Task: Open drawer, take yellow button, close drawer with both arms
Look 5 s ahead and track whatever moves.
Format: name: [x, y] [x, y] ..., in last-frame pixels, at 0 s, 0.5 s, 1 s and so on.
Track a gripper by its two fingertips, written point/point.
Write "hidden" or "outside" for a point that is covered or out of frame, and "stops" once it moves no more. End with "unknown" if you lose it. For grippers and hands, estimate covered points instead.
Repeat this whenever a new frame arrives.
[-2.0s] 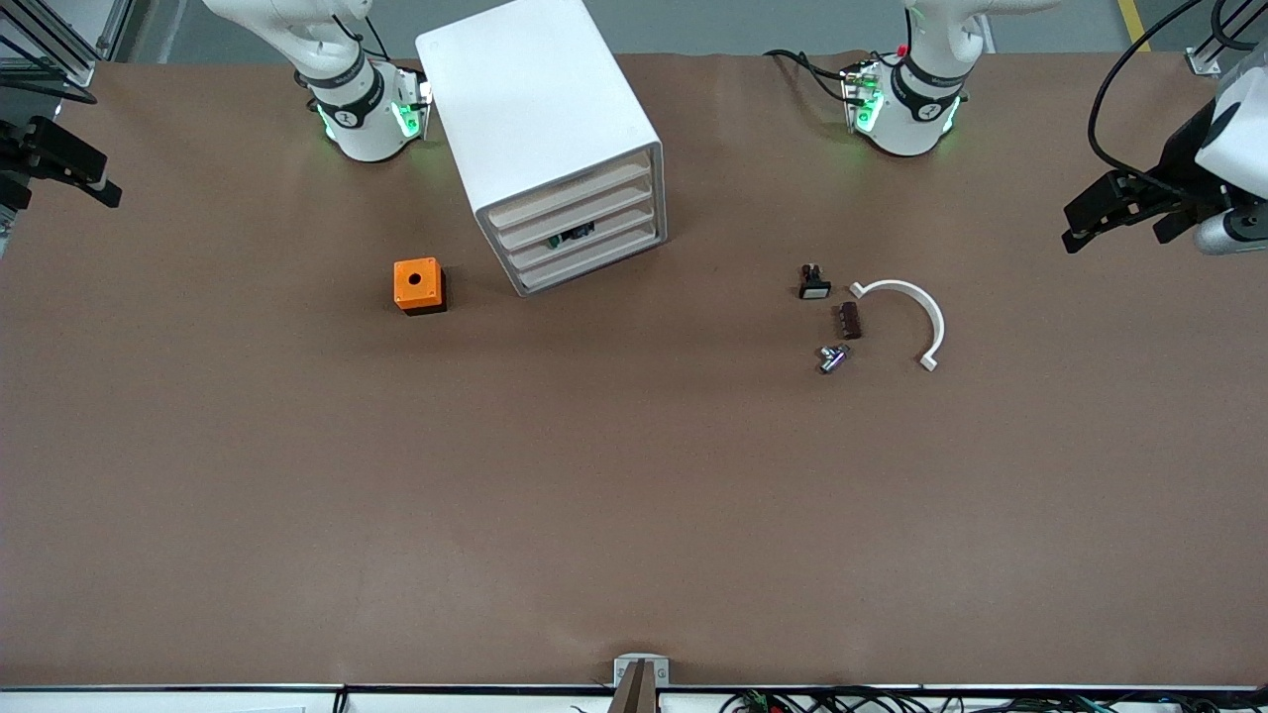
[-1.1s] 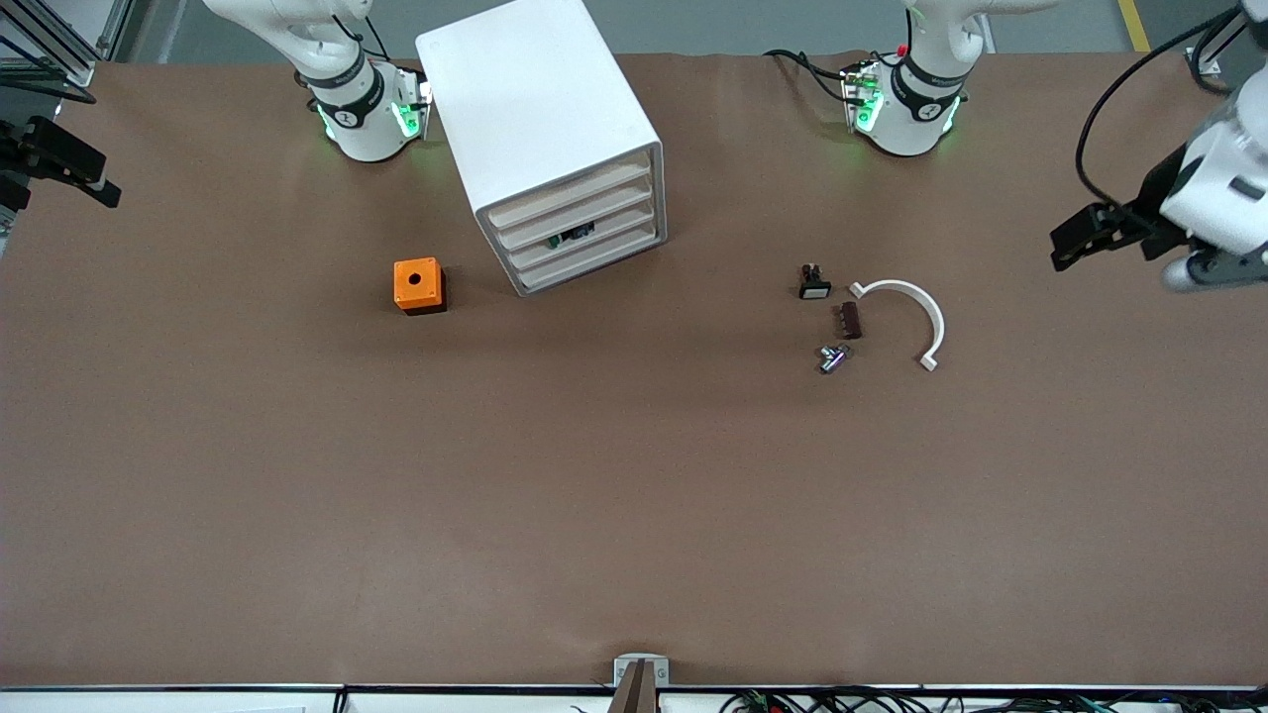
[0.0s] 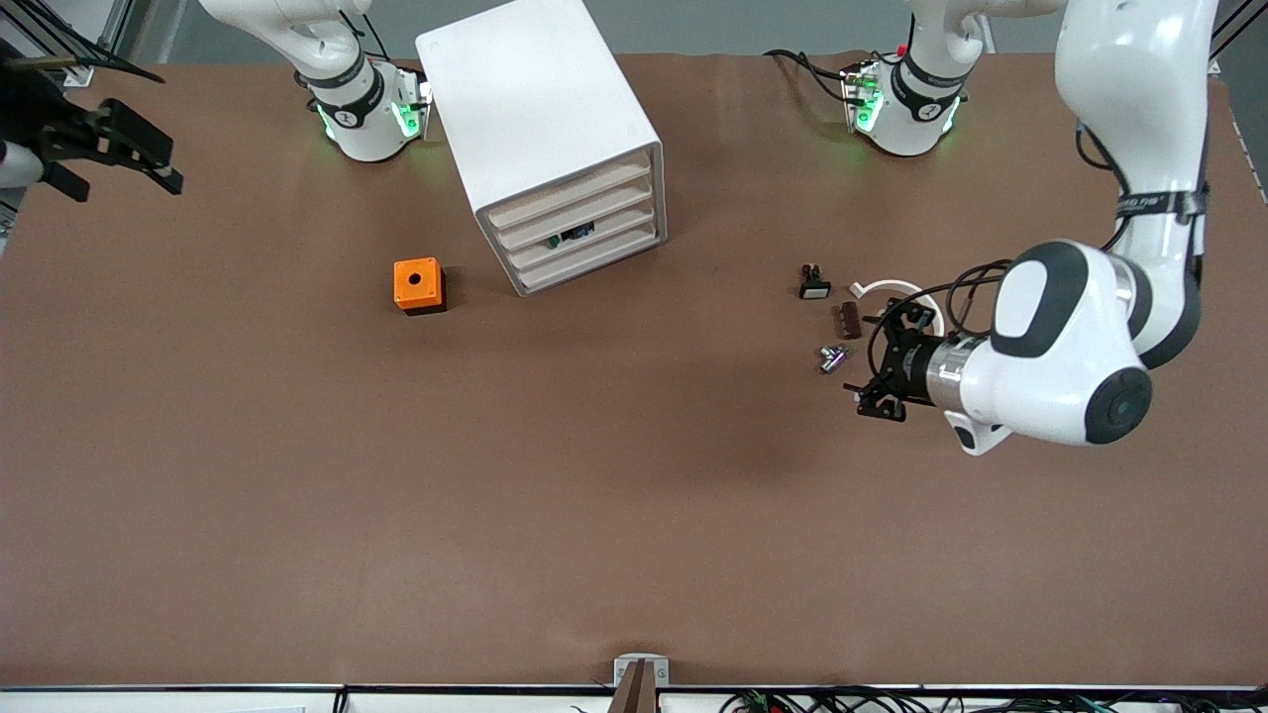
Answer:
white cabinet drawer: [543, 123] [543, 123] [543, 123] [543, 123] [543, 123] [543, 123] [543, 123] [543, 123] [559, 162] [581, 207] [586, 222]
robot's left gripper: [851, 381]/[868, 319] [803, 367]/[815, 310] [734, 335]/[738, 282] [667, 285]/[661, 238] [609, 258]/[603, 220] [576, 223]/[570, 199] [565, 208]/[559, 191] [560, 200]/[557, 194] [580, 239]/[578, 234] [609, 288]/[606, 282] [629, 322]/[620, 299]
robot's right gripper: [89, 194]/[176, 186] [163, 207]/[241, 216] [269, 189]/[341, 214] [344, 164]/[407, 202] [390, 172]/[444, 217] [443, 177]/[488, 230] [501, 178]/[538, 236] [556, 188]/[583, 247] [568, 195]/[590, 256] [558, 195]/[587, 252] [554, 211]/[582, 267]

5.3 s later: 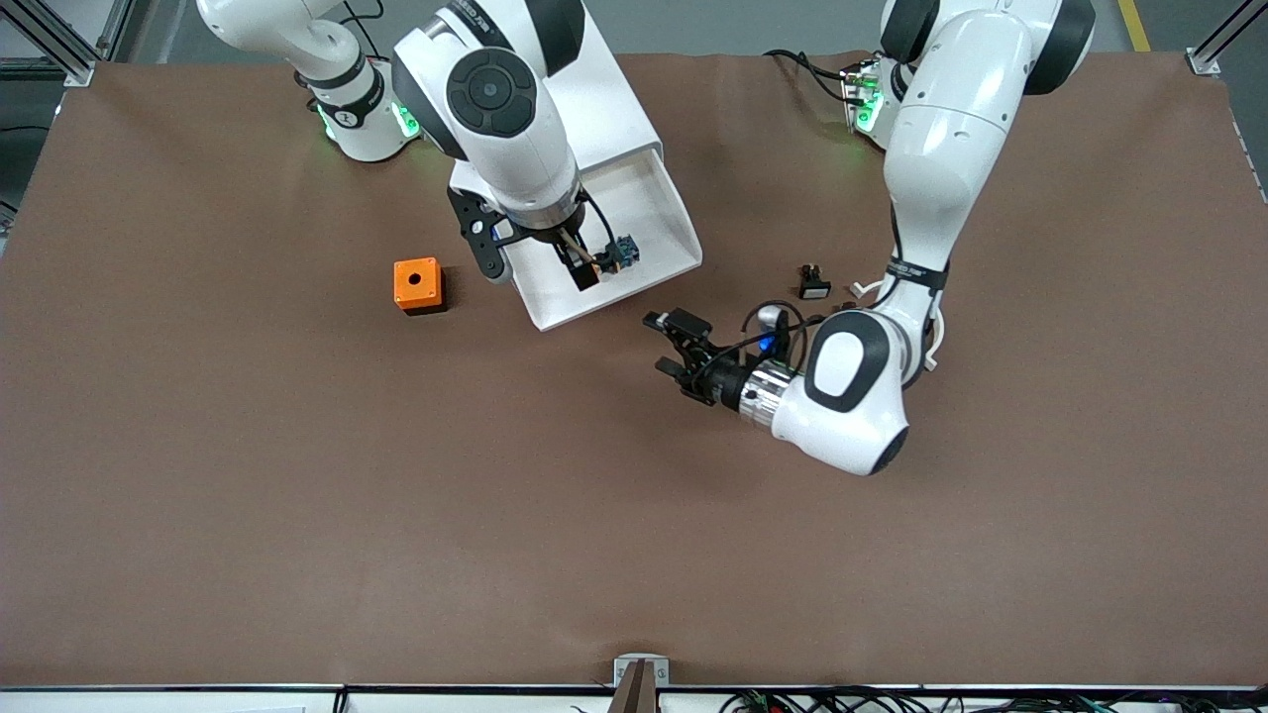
yellow push button with dark body: [614, 259] [614, 259] [614, 259] [614, 263] [568, 261] [402, 304] [234, 347] [205, 381] [233, 397] [242, 401] [244, 402]
robot's left gripper: [658, 358]/[646, 318] [726, 416]/[721, 362] [781, 427]/[788, 365] [823, 449]/[844, 390] [857, 445]/[887, 389] [870, 435]/[918, 393] [859, 433]/[914, 399] [836, 436]/[892, 406] [810, 425]/[870, 403] [715, 373]/[777, 361] [636, 307]/[693, 291]
robot's right gripper: [557, 219]/[584, 275] [565, 235]/[592, 288] [590, 241]/[620, 290] [601, 261]/[612, 278] [555, 259]/[569, 276] [345, 279]/[369, 288] [223, 357]/[247, 357] [192, 391]/[214, 391] [222, 409]/[241, 409] [235, 410]/[253, 411] [208, 416]/[249, 418]

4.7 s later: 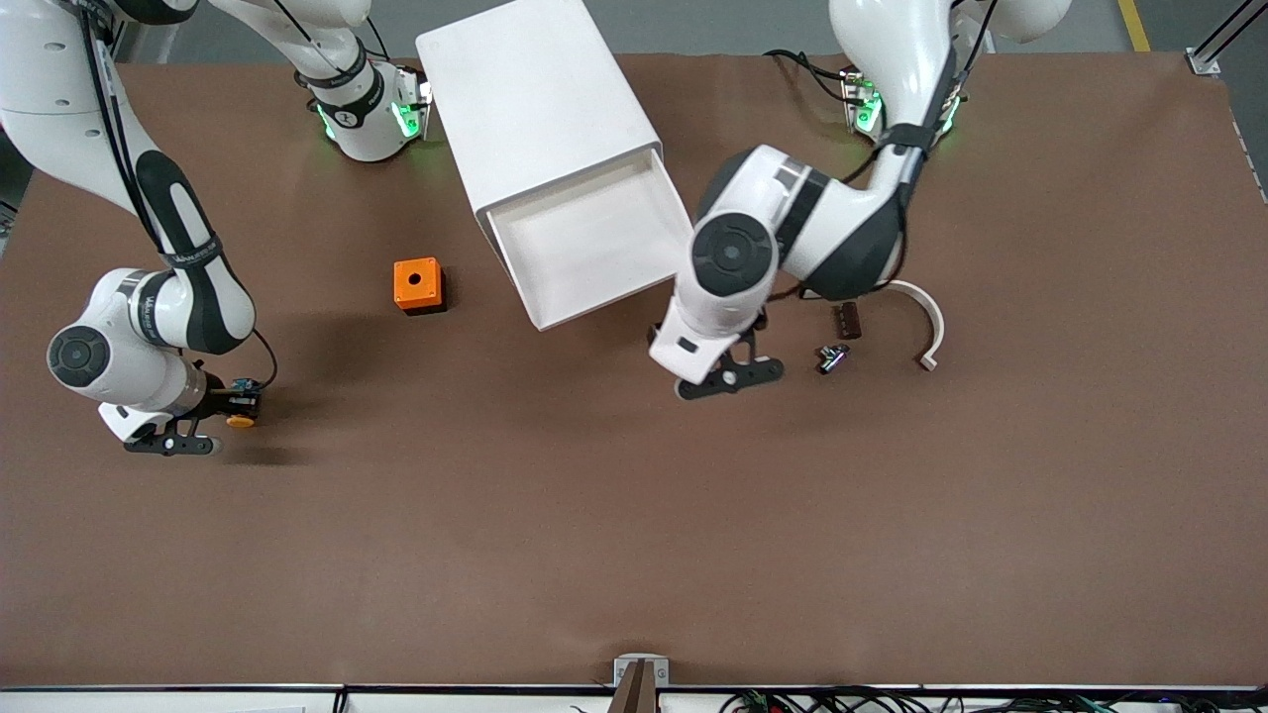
white cabinet drawer: [586, 224] [572, 200] [543, 124] stops
robot's left gripper: [671, 344]/[732, 329] [611, 288]/[666, 270] [571, 240]/[623, 219] [559, 224]/[609, 199] [570, 241]/[619, 214] [692, 356]/[744, 323] [932, 427]/[985, 385] [1094, 358]/[1157, 323] [1166, 287]/[1251, 266] [1115, 270]/[1202, 254] [1123, 260]/[1210, 244]
robot's right gripper: [231, 412]/[251, 412] [181, 405]/[236, 407] [151, 356]/[218, 361] [106, 264]/[181, 270] [51, 210]/[133, 218] [56, 219]/[137, 225] [62, 209]/[142, 215] [37, 200]/[120, 206] stops

